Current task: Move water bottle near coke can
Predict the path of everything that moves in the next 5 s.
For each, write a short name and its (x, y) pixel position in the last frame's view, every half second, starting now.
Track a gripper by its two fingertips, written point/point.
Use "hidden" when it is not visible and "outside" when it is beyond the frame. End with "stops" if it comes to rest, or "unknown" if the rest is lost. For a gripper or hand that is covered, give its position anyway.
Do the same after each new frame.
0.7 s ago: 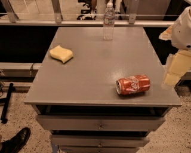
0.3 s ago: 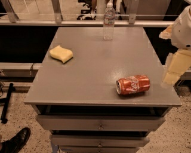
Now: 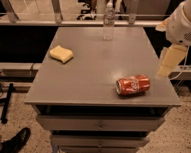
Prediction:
clear plastic water bottle: (109, 22) (109, 22) (109, 22) (109, 22) (109, 22) (109, 22) (109, 22) (109, 22) (110, 22) (110, 20) (111, 18)
robot gripper with yellow fingers: (159, 78)/(156, 29) (142, 57)/(148, 11) (132, 46)/(142, 3) (126, 42)/(136, 2) (120, 42)/(131, 7) (110, 38)/(120, 11) (104, 35)/(113, 13) (101, 31)/(108, 15) (102, 26)/(107, 17) (102, 22)/(106, 18) (104, 22)/(107, 16)

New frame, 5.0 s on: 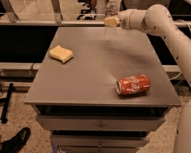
clear plastic water bottle: (111, 18) (131, 25) (138, 28) (139, 28) (140, 31) (143, 38) (147, 44) (147, 49) (147, 53) (147, 57) (146, 59)
robot gripper with yellow fingers: (104, 22)/(107, 16) (123, 29)/(128, 22) (130, 32)/(135, 23) (130, 32)/(135, 23) (131, 36)/(137, 26) (134, 42)/(139, 33) (137, 48)/(142, 38) (138, 54)/(143, 43) (139, 59)/(143, 47) (140, 63)/(144, 49) (139, 68)/(146, 46)

